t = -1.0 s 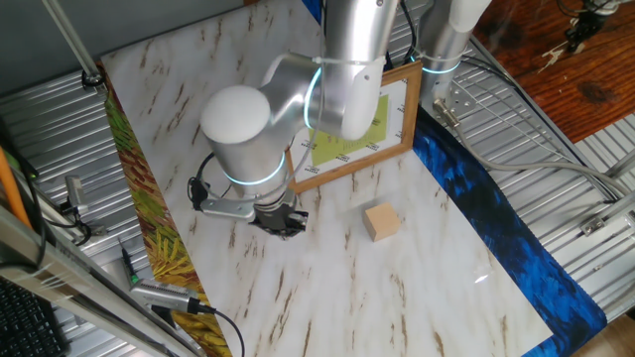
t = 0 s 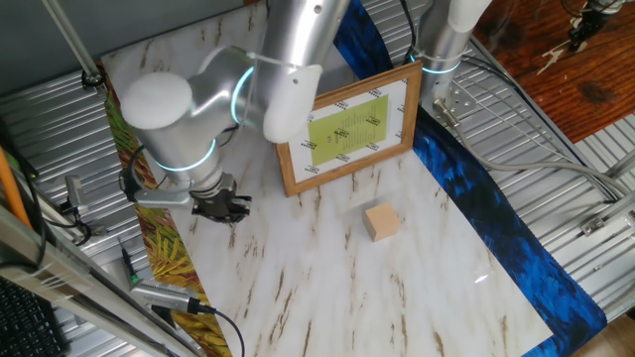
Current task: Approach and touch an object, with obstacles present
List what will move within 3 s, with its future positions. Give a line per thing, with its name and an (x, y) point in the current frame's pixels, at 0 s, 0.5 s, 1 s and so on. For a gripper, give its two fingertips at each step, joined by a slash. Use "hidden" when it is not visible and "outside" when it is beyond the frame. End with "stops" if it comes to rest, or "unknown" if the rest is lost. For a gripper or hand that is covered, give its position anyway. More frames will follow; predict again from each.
gripper: (234, 224)/(234, 224) (233, 224)/(233, 224) (223, 212)/(223, 212) (209, 174)/(209, 174) (209, 165)/(209, 165) (207, 162)/(207, 162) (194, 140)/(194, 140)

